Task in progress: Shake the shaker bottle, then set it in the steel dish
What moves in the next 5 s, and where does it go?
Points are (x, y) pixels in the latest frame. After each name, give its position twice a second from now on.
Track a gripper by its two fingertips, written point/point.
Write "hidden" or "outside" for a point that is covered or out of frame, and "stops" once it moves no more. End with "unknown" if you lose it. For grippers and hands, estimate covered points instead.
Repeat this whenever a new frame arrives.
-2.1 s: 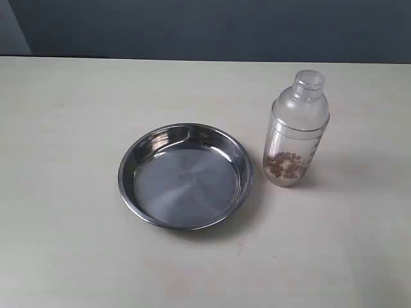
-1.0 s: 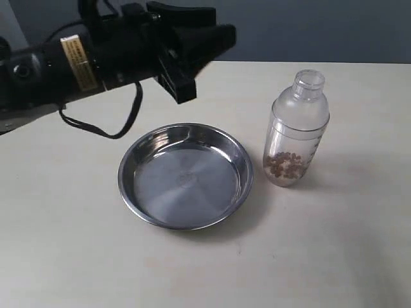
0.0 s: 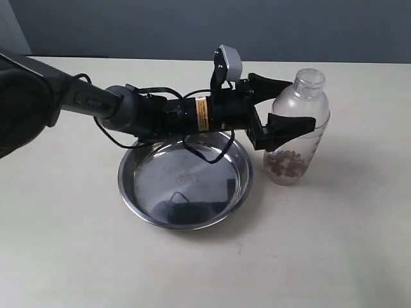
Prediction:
clear shaker bottle with grains: (297, 129) (301, 132) (304, 129) (303, 89) (286, 51) (214, 88) (170, 9) (154, 13) (137, 10) (134, 24) (131, 40)
robot's left gripper: (295, 86)/(317, 121) (311, 111)/(329, 148) (310, 118)/(333, 154) (315, 120)/(336, 152) outside/(329, 3) (218, 9)/(261, 36) (169, 2)/(221, 18) (168, 15)/(219, 35) (144, 11)/(199, 28) outside (142, 75)/(191, 95)

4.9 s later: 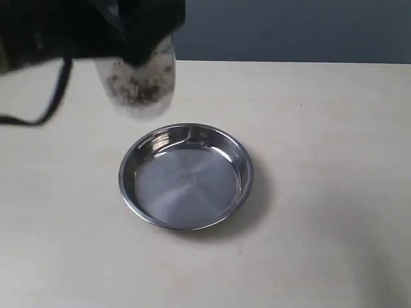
clear shaker bottle with grains: (132, 35) (129, 59) (127, 83) (145, 19) (159, 29) (164, 47) (171, 64) (161, 21) (172, 69) (174, 71) (175, 73)
robot's left gripper: (136, 14)/(191, 34) (172, 67)/(218, 90) (133, 82)/(180, 90) (154, 2)/(206, 12) outside outside (164, 35)/(216, 56) outside/(221, 10) (167, 44)/(218, 65) outside/(232, 20) outside/(228, 10)

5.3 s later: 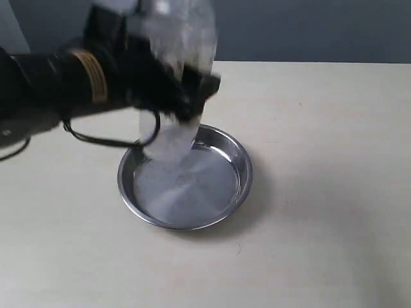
clear shaker bottle with grains: (176, 74) (182, 80) (172, 102) (170, 47) (168, 61) (172, 66) (167, 26) (172, 12) (174, 50) (176, 93) (192, 93)
robot's left gripper: (171, 60)/(219, 80) (183, 25)/(235, 49) (178, 47)/(227, 72) (168, 54)/(216, 77) outside (172, 26)/(223, 47) (167, 80)/(212, 103) (166, 21)/(217, 45) outside outside (169, 72)/(213, 90)

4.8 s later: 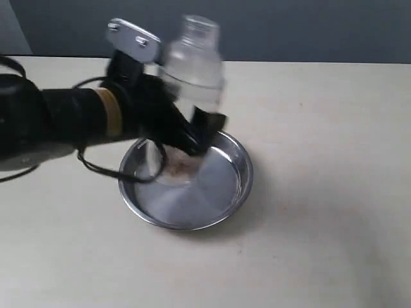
clear shaker bottle with grains: (187, 103) (200, 78) (200, 78) (201, 77) (200, 80) (195, 95) (190, 111) (187, 121) (183, 122) (179, 123) (180, 123)
robot's left gripper: (188, 91)/(230, 118) (194, 63)/(239, 89) (186, 35)/(233, 53) (179, 19)/(228, 42) (193, 98)/(231, 120) (196, 93)/(234, 115) (190, 107)/(226, 124) (179, 103)/(217, 126) (182, 94)/(218, 119) (172, 64)/(209, 91) outside

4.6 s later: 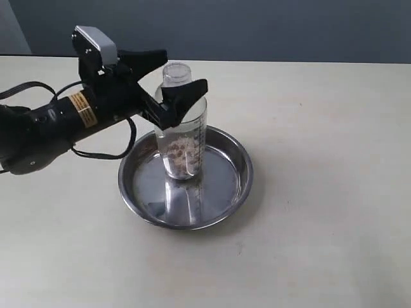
robot's left gripper: (169, 49)/(208, 78) outside outside outside outside outside outside outside outside outside outside

